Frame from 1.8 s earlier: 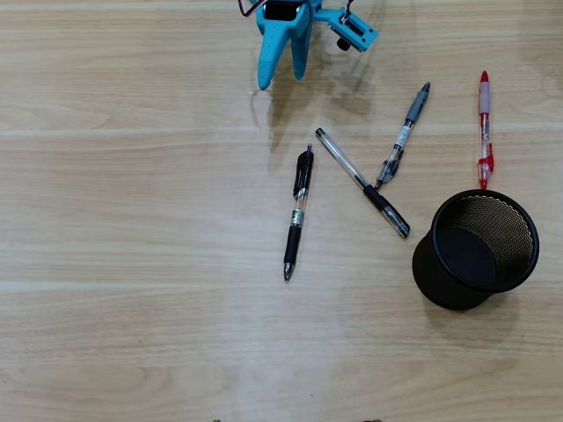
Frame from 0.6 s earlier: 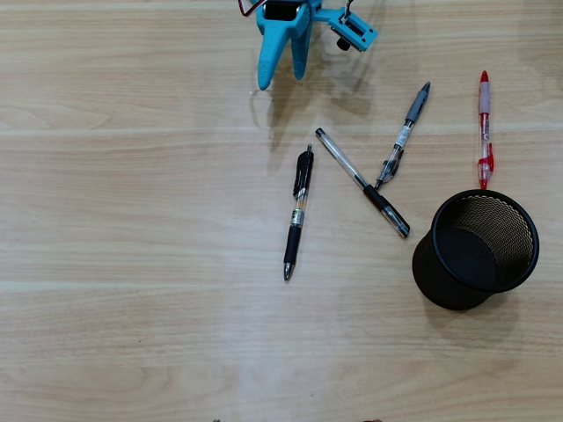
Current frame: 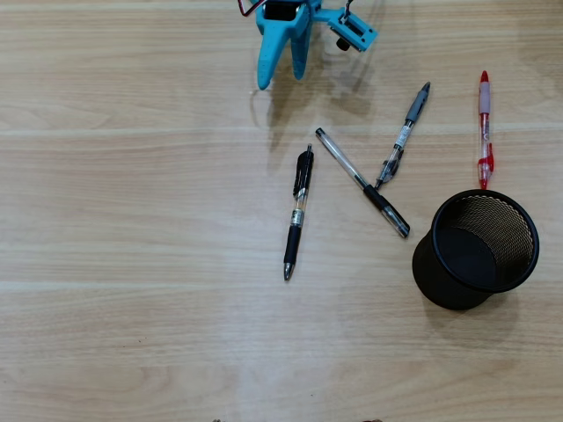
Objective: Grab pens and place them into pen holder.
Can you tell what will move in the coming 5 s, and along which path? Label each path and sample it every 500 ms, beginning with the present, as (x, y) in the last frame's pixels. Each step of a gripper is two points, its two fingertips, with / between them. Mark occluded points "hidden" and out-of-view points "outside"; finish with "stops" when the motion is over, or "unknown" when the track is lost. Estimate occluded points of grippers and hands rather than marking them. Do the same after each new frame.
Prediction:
black retractable pen: (298, 212) (298, 212) (298, 212) (298, 212) (300, 207) (306, 196) (302, 205) (299, 219) (309, 223) (327, 223) (331, 223)
gripper: (299, 75)/(278, 104) (309, 79)/(293, 108) (311, 96)/(270, 138) (315, 153)/(247, 171) (324, 194)/(262, 212) (320, 193)/(300, 197) (303, 189)/(302, 189) (301, 175)/(301, 175) (310, 176)/(283, 180) (322, 193)/(297, 198) (334, 214)/(304, 222)

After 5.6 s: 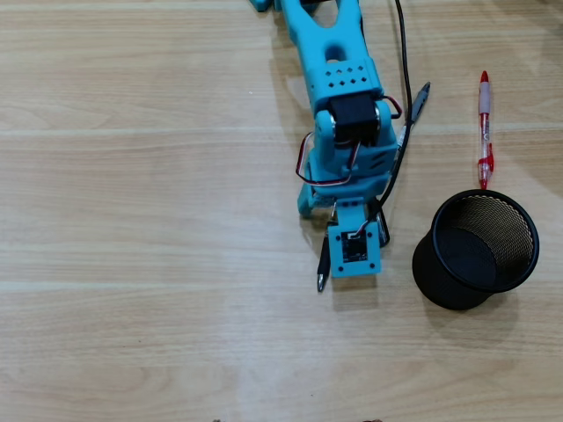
black retractable pen: (332, 223) (363, 218) (513, 203) (538, 214) (503, 244) (485, 258) stops
clear pen with black cap: (367, 181) (367, 181) (367, 181) (367, 181) (367, 181) (367, 181) (367, 181) (367, 181) (388, 179) (335, 187) (484, 221)
gray grip pen: (403, 135) (403, 135) (403, 135) (403, 135) (403, 135) (403, 135) (403, 135) (403, 135) (414, 128) (438, 118) (442, 116)
red pen: (485, 130) (485, 130) (485, 130) (485, 130) (485, 130) (485, 130) (485, 130) (485, 130) (485, 130) (499, 127) (501, 127)
gripper: (350, 213)/(320, 220) (329, 224)/(323, 225) (492, 230)/(483, 234) (546, 223)/(538, 227) (538, 228)/(504, 247) (347, 105)/(312, 123) (373, 125)/(341, 141) (369, 136)/(342, 149) (378, 153)/(374, 155) (333, 169)/(328, 170) (526, 222)/(521, 225)

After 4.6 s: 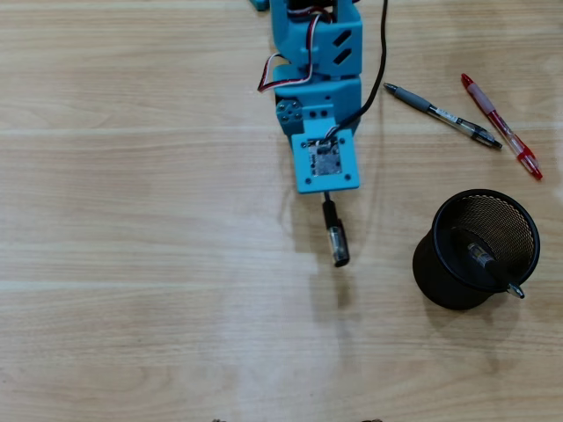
clear pen with black cap: (325, 188) (523, 229) (518, 265) (514, 254) (511, 247) stops
gray grip pen: (442, 116) (442, 116) (442, 116) (442, 116) (442, 116) (442, 116) (472, 124) (545, 196) (483, 241) (472, 268) (472, 268)
red pen: (501, 127) (501, 127) (501, 127) (501, 127) (501, 127) (501, 127) (533, 84) stops
gripper: (333, 181)/(328, 182) (533, 231)/(527, 234) (525, 239)/(498, 252) (465, 131)/(448, 150) (449, 90)/(442, 115) (446, 104)/(441, 126) (470, 120)/(468, 124) (556, 202)/(549, 205) (519, 222)/(501, 231) outside/(559, 175) (506, 31)/(529, 49)

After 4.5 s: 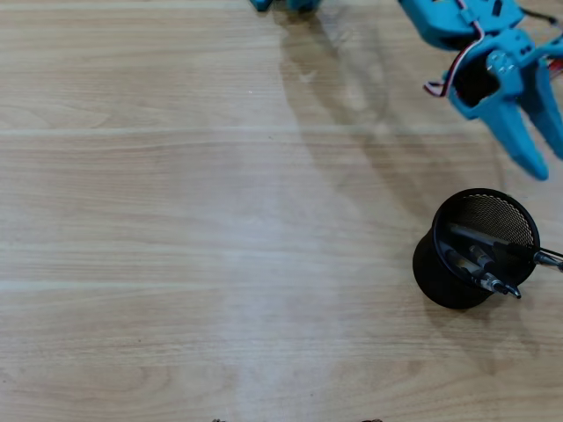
red pen: (533, 84) (533, 84) (533, 84) (533, 84) (528, 82) (546, 101) (539, 149) (501, 204) (463, 260) stops
gripper: outside/(559, 175) (506, 31)/(529, 49) (536, 60)/(561, 75) (537, 76)/(558, 90) (535, 73)/(538, 76) outside outside (500, 224)/(493, 227) (516, 204)/(491, 215) (297, 60)/(293, 67) (294, 70)/(291, 77)

